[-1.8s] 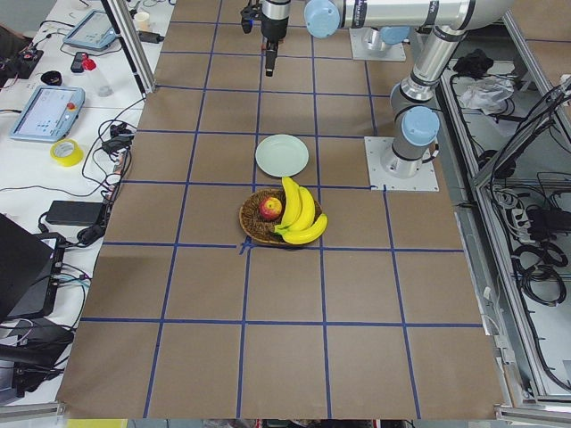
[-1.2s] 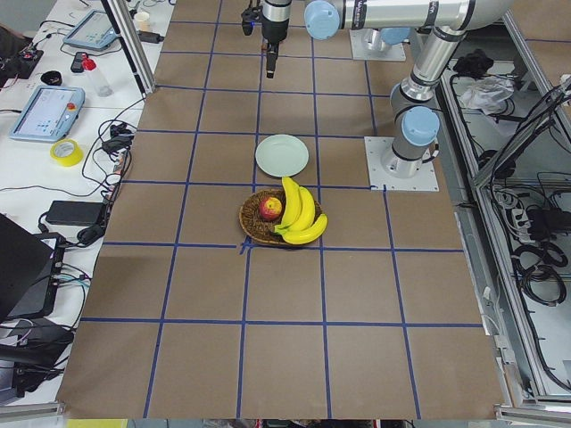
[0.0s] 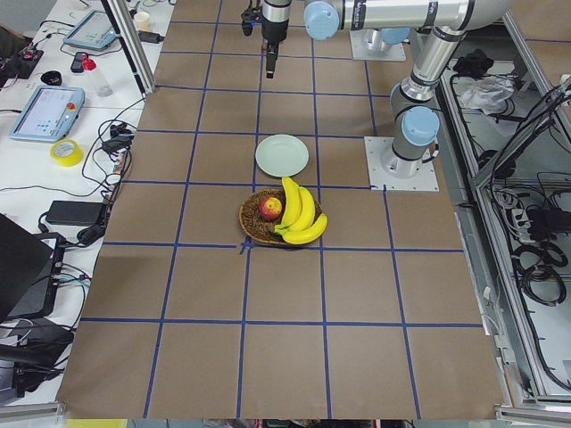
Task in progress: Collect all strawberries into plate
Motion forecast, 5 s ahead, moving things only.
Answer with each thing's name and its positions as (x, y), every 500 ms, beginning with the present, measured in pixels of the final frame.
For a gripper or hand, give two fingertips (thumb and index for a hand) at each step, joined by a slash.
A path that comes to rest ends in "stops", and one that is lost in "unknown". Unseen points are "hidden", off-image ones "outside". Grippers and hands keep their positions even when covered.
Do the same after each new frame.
robot's right gripper: outside outside outside (276, 7)/outside (268, 37)/(269, 25) (265, 49)/(267, 38) (268, 53)/(269, 44) (268, 52)/(269, 45) (267, 50)/(267, 46) (265, 57)/(265, 52) (268, 75)/(268, 70)

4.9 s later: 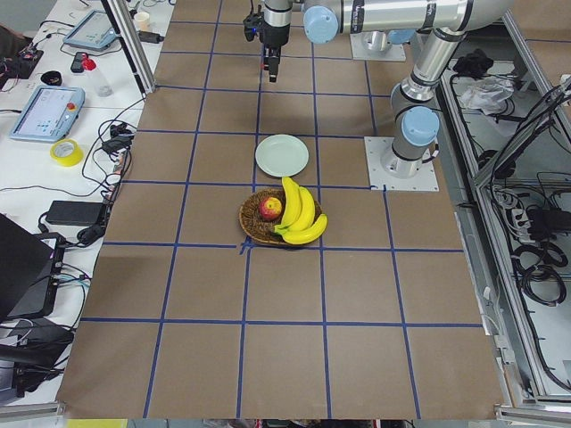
small red strawberry: (267, 68) (268, 82) (269, 95) stops
robot's right gripper: (267, 69)/(268, 65) (272, 91)/(272, 87) (273, 99)/(273, 94) (268, 86)/(269, 75) (269, 52)/(270, 41) (277, 37)/(278, 25) (281, 41)/(284, 30) (276, 37)/(282, 26) (285, 36)/(292, 25) (278, 34)/(289, 24) (277, 38)/(289, 30)

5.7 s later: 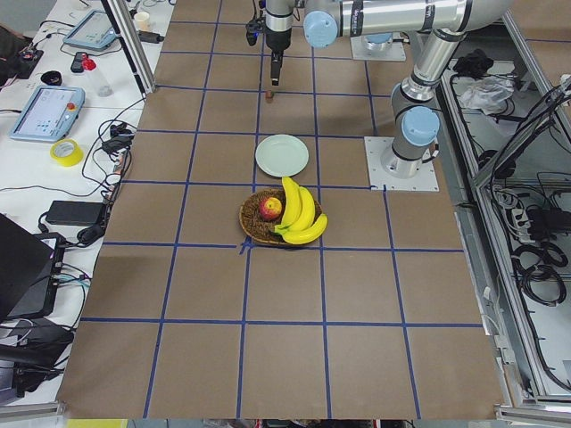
small red strawberry: hidden hidden hidden hidden hidden (279, 89) (278, 93) (277, 99) (276, 105) stops
robot's right gripper: (278, 42)/(289, 35) (280, 42)/(287, 38) (279, 41)/(284, 38) (270, 48)/(275, 44) (273, 67)/(278, 64) (280, 90)/(285, 88) (278, 104)/(284, 101) (276, 109)/(286, 104) (269, 99)/(286, 93) (261, 65)/(276, 58) (264, 47)/(274, 37)

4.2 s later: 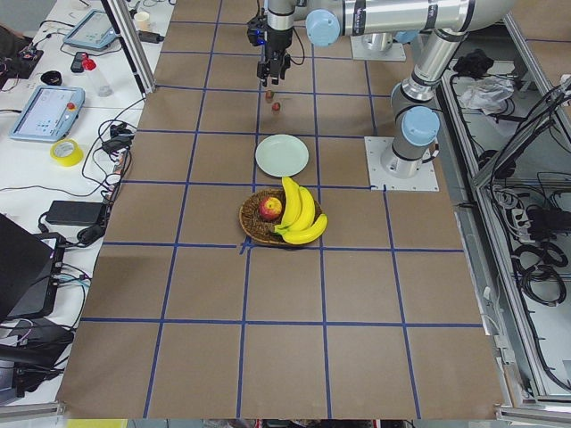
robot's right gripper: (267, 90)/(283, 84) (260, 56)/(274, 48) (266, 43)/(275, 33) (269, 33)/(275, 23) (274, 39)/(280, 29) (276, 39)/(282, 29) (277, 38)/(280, 34) (274, 38)/(277, 34) (271, 56)/(275, 53) (276, 82)/(281, 80) (277, 104)/(283, 102)

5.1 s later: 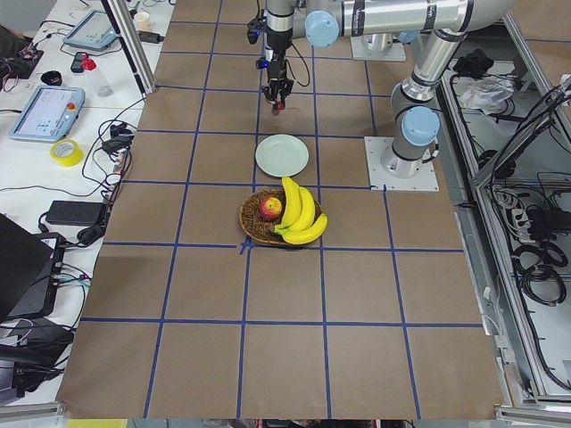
small red strawberry: (280, 106) (282, 112) (283, 118) stops
robot's left gripper: (276, 85)/(280, 69) (276, 85)/(280, 68) (276, 85)/(281, 68) (278, 86)/(282, 69) (277, 89)/(281, 72) (280, 97)/(279, 80) (288, 112)/(277, 99) (289, 118)/(278, 105) (289, 122)/(280, 109) (289, 126)/(282, 114) (287, 126)/(282, 117)
robot's right gripper: (277, 108)/(283, 106) (278, 118)/(284, 116) (278, 120)/(286, 117) (274, 112)/(292, 106) (277, 79)/(293, 69) (272, 31)/(282, 20) outside outside outside outside outside

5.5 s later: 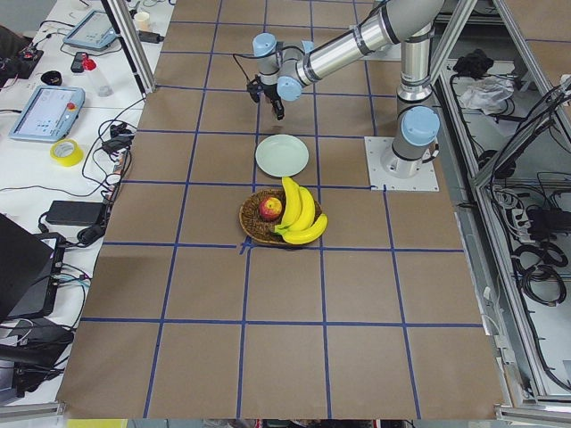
small red strawberry: (276, 107) hidden hidden hidden hidden hidden (276, 107) (276, 107) (275, 110) (270, 122) (266, 135)
small red strawberry: (279, 116) (276, 122) (278, 140) (280, 154) stops
human hand: outside outside outside outside (27, 27)/(37, 22) (29, 31)/(39, 27) (31, 37)/(41, 33) stops
robot's left gripper: (281, 120)/(278, 115) (277, 131)/(274, 126) (279, 150)/(277, 147) (284, 156)/(279, 149) (281, 139)/(273, 127) (280, 120)/(269, 107) (282, 113)/(270, 100) (284, 113)/(274, 103) (281, 111)/(277, 106) (270, 115)/(267, 110) (270, 137)/(267, 133)

